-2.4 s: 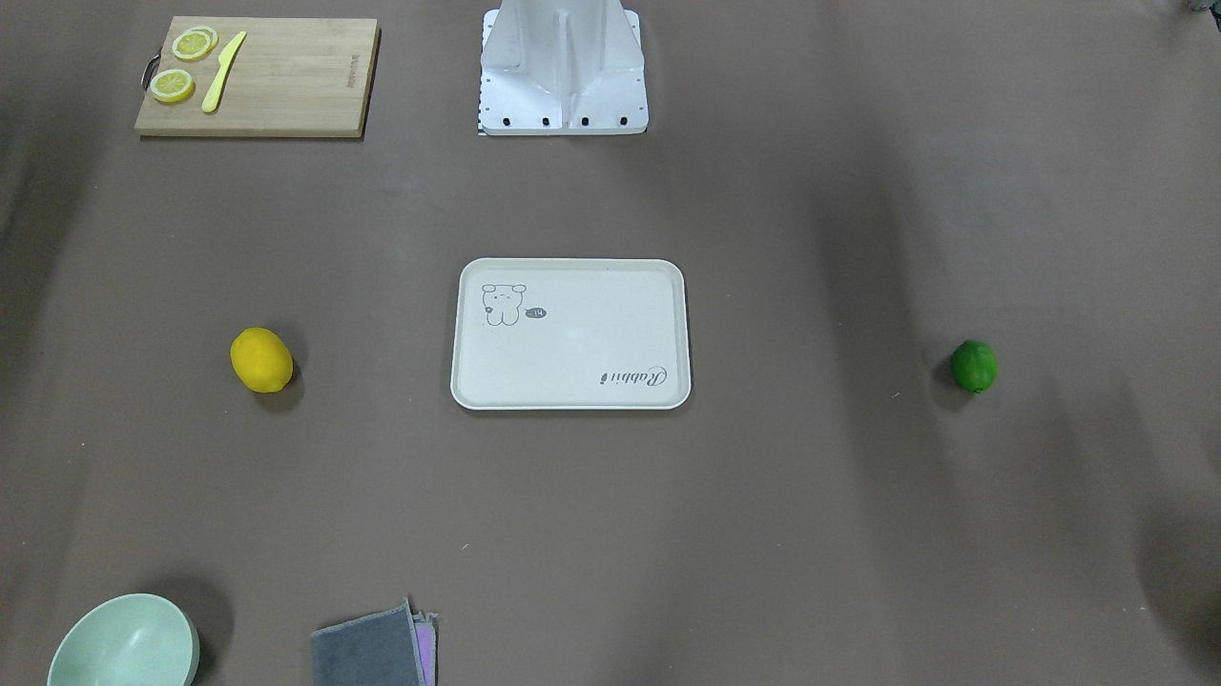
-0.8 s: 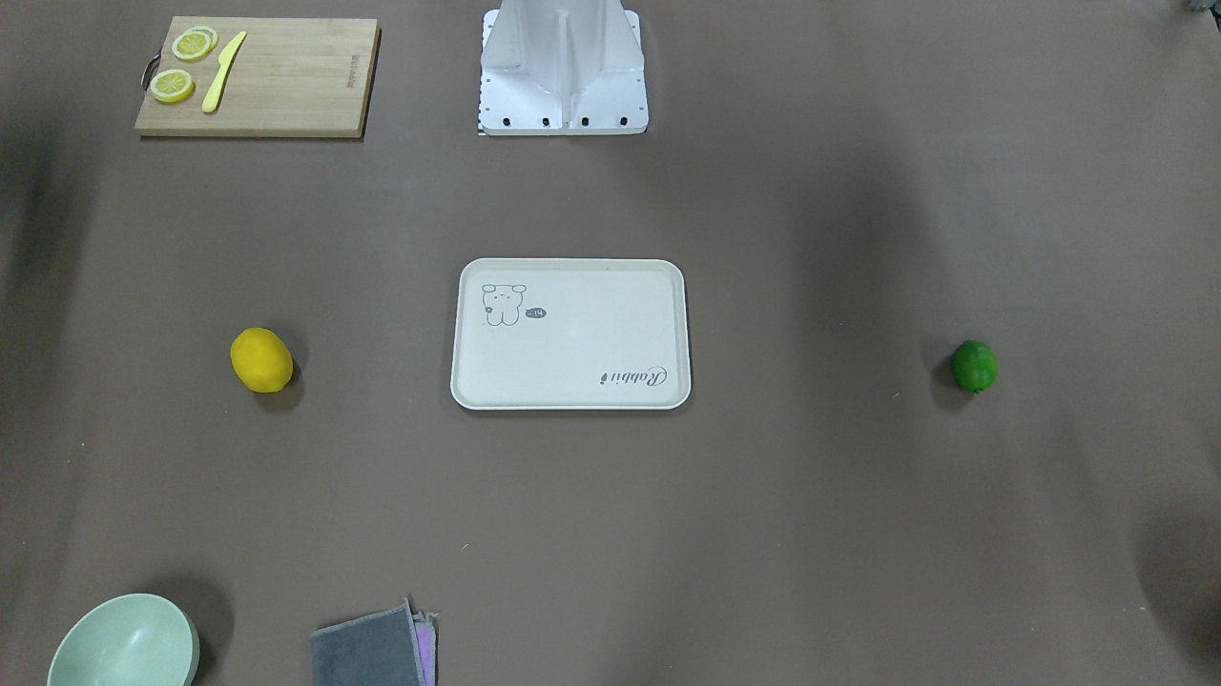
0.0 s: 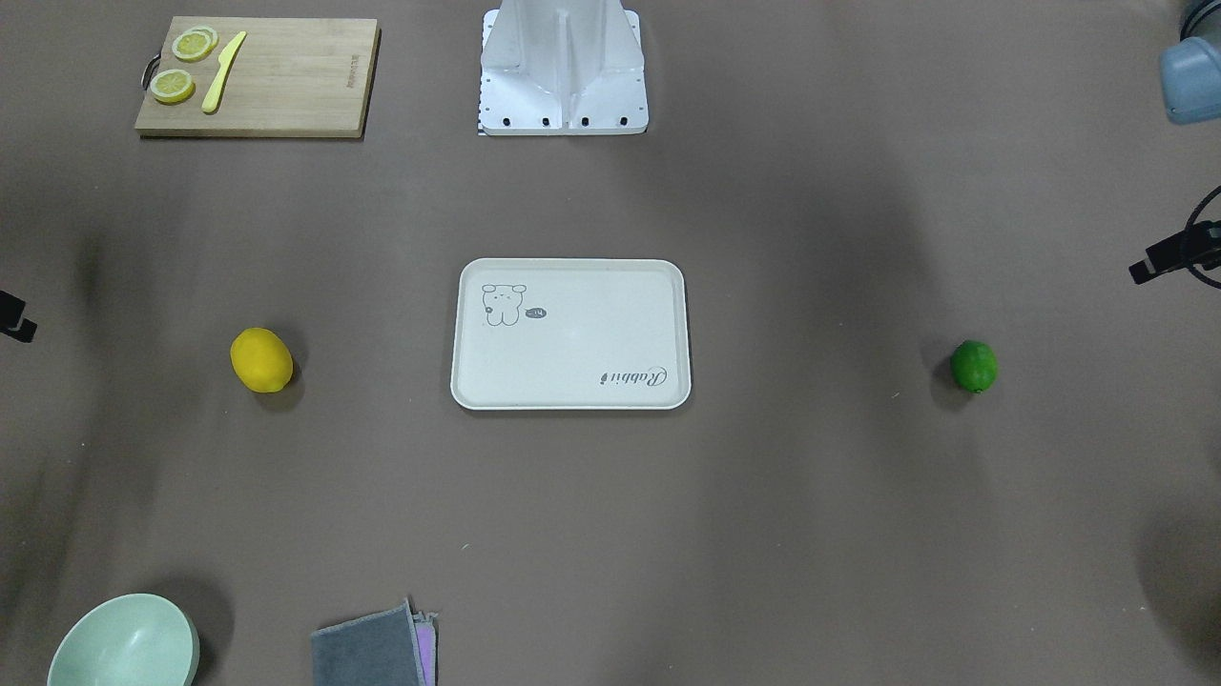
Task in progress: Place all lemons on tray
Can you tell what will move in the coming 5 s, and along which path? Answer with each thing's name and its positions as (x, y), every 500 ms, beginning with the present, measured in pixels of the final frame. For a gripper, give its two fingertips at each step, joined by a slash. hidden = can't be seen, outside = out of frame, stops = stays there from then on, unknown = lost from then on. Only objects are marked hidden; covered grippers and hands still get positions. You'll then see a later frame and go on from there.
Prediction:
yellow lemon: (261, 360) (261, 360) (261, 360) (261, 360) (261, 360) (261, 360) (287, 357) (344, 350) (399, 346) (451, 349) (502, 352)
green lime: (975, 366) (975, 366) (975, 366) (975, 366) (975, 366) (975, 366) (978, 365) (984, 362) (994, 357) (1017, 343) (1040, 329)
robot's left gripper: (1200, 266)/(1136, 277) (1107, 293)/(1044, 304) (1052, 328)/(991, 337) (1026, 355)/(965, 362) (1016, 362)/(956, 368) (1007, 365)/(951, 370) (985, 367)/(948, 370) (982, 362)/(950, 364) (1003, 362)/(971, 363) (1035, 351)/(1002, 353) (1057, 328)/(1021, 330)
robot's right gripper: (30, 337)/outside (169, 353)/(90, 354) (251, 358)/(173, 365) (282, 355)/(207, 364) (292, 355)/(219, 363) (296, 358)/(229, 366) (298, 360)/(244, 366) (349, 346)/(294, 359) (437, 329)/(383, 350) (520, 335)/(472, 363) (533, 339)/(491, 369)

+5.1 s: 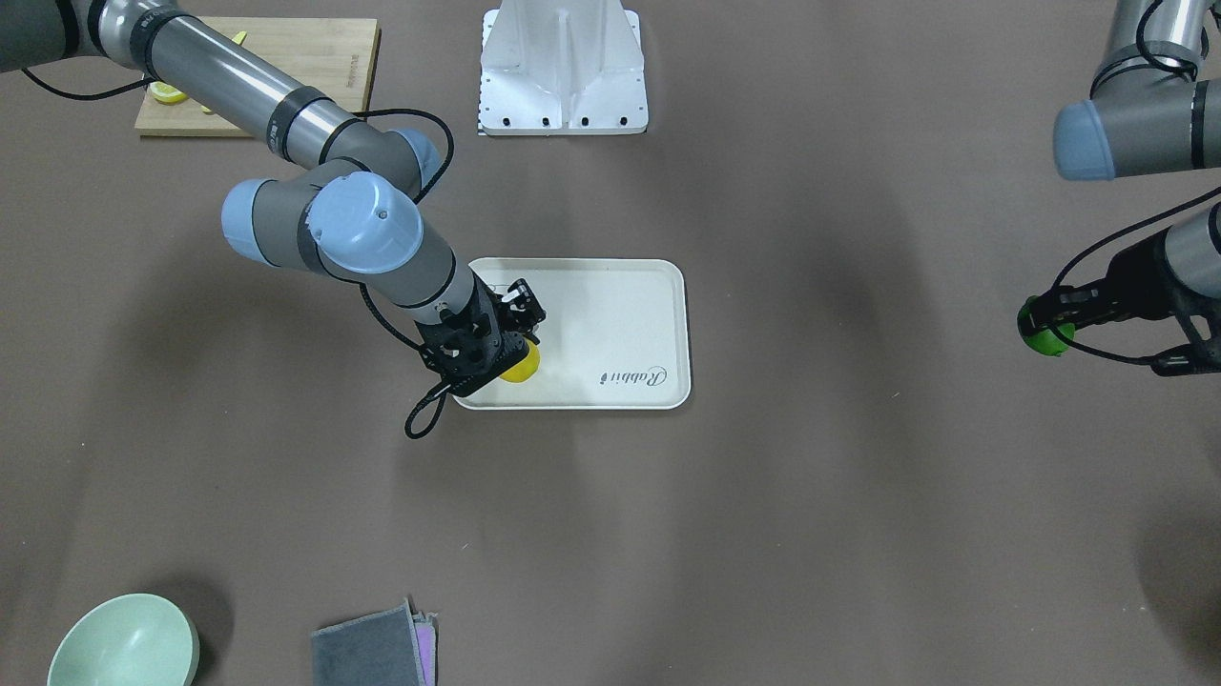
green lime: (1045, 326) (1033, 336) (938, 333) (833, 326) (730, 310) (672, 315) (654, 333) stops
robot's left gripper: (1060, 326)/(1023, 328) (1045, 334)/(1007, 337) (986, 339)/(946, 345) (846, 322)/(808, 329) (736, 299)/(699, 306) (675, 308)/(639, 317) (669, 329)/(633, 338) (699, 328)/(634, 343) (895, 377)/(824, 387) (1132, 371)/(1057, 375) outside/(1193, 313)
robot's right gripper: (533, 339)/(491, 369) (536, 334)/(480, 376) (481, 354)/(422, 400) (317, 369)/(260, 421) (196, 316)/(139, 365) (119, 282)/(50, 311) outside outside outside outside outside

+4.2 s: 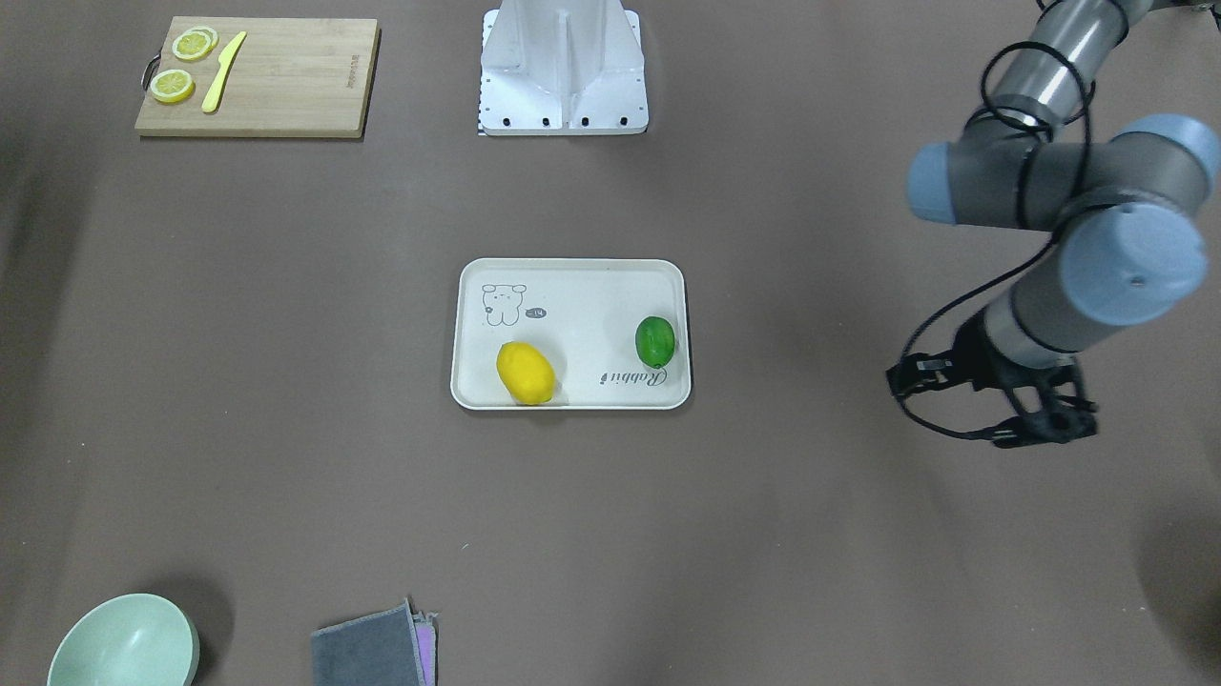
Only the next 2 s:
robot's left gripper: (972, 385)/(900, 393) (1192, 355)/(1116, 358) outside/(1219, 289) outside outside

